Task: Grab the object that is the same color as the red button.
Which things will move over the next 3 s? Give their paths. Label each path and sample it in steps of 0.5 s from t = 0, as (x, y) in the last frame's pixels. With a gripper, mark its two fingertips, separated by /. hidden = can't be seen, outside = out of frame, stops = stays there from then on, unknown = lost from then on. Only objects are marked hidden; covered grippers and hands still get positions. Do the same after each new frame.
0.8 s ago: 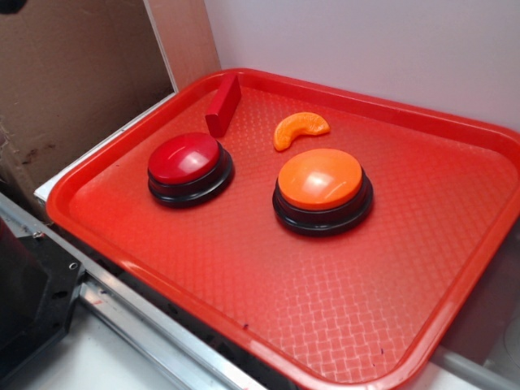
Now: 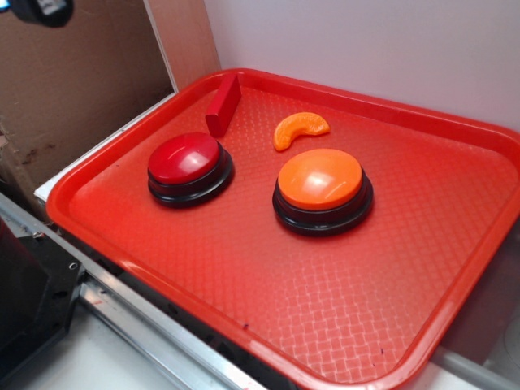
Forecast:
red rectangular block: (223, 105) (223, 105) (223, 105) (223, 105) (223, 105) (219, 91) (214, 76)
robot's right gripper: (12, 11)/(60, 19) (66, 29)/(121, 35) (126, 58)/(187, 55) (167, 100)/(224, 90) (198, 121)/(251, 113) (210, 121)/(247, 115) (199, 105)/(227, 105)

